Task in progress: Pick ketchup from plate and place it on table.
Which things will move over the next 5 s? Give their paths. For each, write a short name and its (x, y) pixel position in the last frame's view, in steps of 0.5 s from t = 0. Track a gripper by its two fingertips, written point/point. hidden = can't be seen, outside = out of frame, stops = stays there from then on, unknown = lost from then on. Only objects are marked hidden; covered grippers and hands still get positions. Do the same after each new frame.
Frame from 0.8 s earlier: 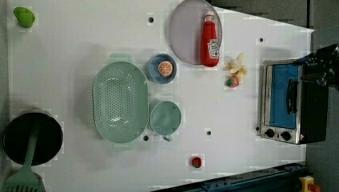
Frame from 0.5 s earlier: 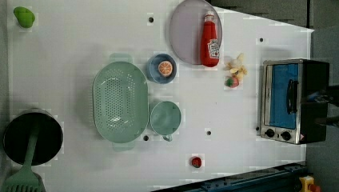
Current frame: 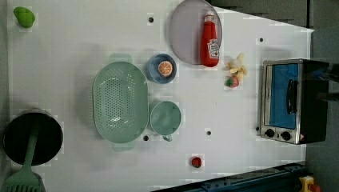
red ketchup bottle: (210, 41) (210, 41) (210, 41) (210, 41) (210, 41) (210, 41) (209, 40) (217, 41) (236, 46) (268, 58) (273, 76)
robot gripper: (306, 76)/(317, 96) (248, 80)/(265, 91) (222, 69)/(240, 74) (212, 56)/(228, 59) (202, 55)/(219, 57) (197, 51)/(213, 53) (197, 48)/(212, 50) (206, 48)/(220, 50) (225, 52)/(240, 55) (255, 62)/(271, 66) (260, 79)/(275, 84)

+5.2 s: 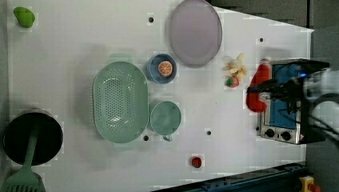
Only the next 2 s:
red ketchup bottle: (258, 88) (238, 95) (226, 96) (211, 94) (211, 93)
pinkish toy strawberry: (232, 82) (232, 82) (229, 80) (219, 76) (218, 77)
robot gripper: (247, 90)/(261, 94) (227, 97)/(241, 102) (221, 97)/(235, 102) (233, 85)/(249, 95) (257, 68)/(272, 81)

